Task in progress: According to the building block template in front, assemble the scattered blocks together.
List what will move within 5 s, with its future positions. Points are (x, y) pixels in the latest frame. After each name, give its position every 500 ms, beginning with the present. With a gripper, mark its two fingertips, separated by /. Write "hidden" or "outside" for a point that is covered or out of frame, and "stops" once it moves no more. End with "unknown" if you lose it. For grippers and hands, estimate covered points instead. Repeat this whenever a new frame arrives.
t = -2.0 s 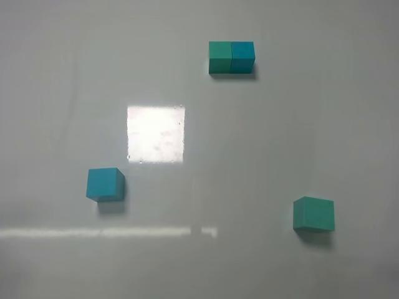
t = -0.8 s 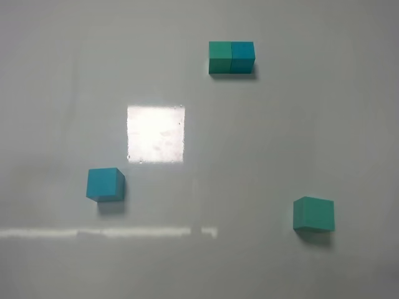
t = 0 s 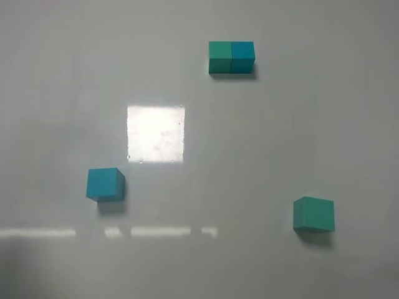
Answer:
blue cube: (106, 184) (106, 184) (106, 184) (106, 184) (107, 184) (118, 132) (191, 105) (243, 113) (243, 116) stops
left gripper: outside outside (94, 157)/(85, 213) (111, 163)/(103, 215) (113, 172)/(109, 202) (124, 118)/(124, 149) (194, 95)/(193, 120) (245, 103)/(245, 128) (246, 104)/(245, 131) (248, 102)/(247, 131) (245, 67)/(243, 104)

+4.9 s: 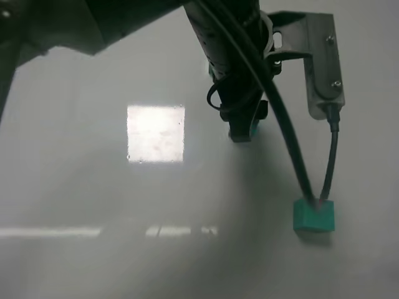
left gripper: (257, 76)/(258, 116) (206, 38)/(196, 64) (91, 36)/(84, 56) outside outside outside outside outside outside outside outside

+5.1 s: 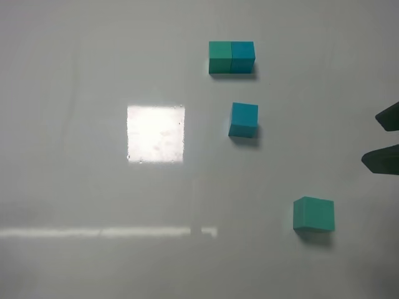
green cube: (314, 214) (314, 214) (314, 214) (314, 214) (314, 214) (317, 211) (299, 179) (270, 131) (240, 97) (210, 106) (209, 107)
right gripper: (375, 117)/(362, 159) (335, 159)/(333, 217) (320, 177)/(316, 232) (313, 184)/(308, 238) (310, 192)/(304, 241) (316, 193)/(307, 234) (301, 162)/(292, 200) (273, 114)/(265, 154) (244, 81)/(238, 120) (215, 93)/(213, 124) (214, 96)/(213, 123)

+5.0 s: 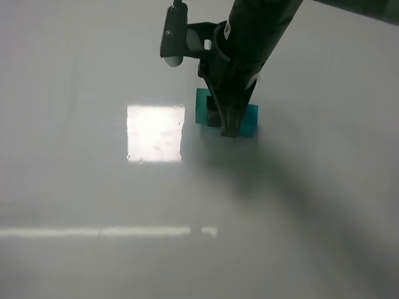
blue cube: (243, 120) (245, 122) (248, 122) (252, 119) (252, 119) (252, 119) (253, 119) (254, 114) (257, 105) (254, 109) (250, 113)
green cube: (209, 107) (215, 117) (221, 119) (226, 113) (228, 112) (228, 112) (228, 112) (229, 110) (230, 102) (227, 109) (224, 113)
right gripper: (214, 96)/(213, 123) (220, 107)/(219, 134) (226, 108)/(223, 135) (232, 102)/(227, 128) (233, 95)/(224, 130) (244, 95)/(234, 132) (244, 104)/(236, 130) (244, 101)/(239, 127) (245, 92)/(243, 121) (242, 98)/(240, 126) (237, 102)/(236, 129)

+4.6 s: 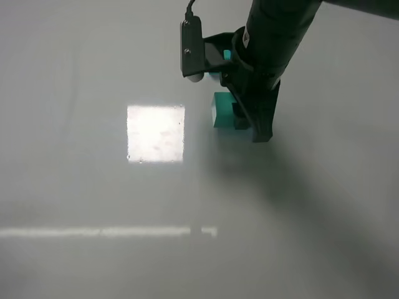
blue cube: (253, 110) (249, 113) (245, 116) stops
green cube: (227, 110) (223, 113) (220, 116) (217, 118) stops
right gripper: (241, 99)/(240, 126) (237, 102)/(236, 129) (232, 105)/(232, 132) (230, 107)/(229, 134) (228, 104)/(227, 139) (228, 96)/(227, 140) (245, 69)/(244, 110) (311, 42)/(304, 69) (394, 19)/(388, 45) outside outside

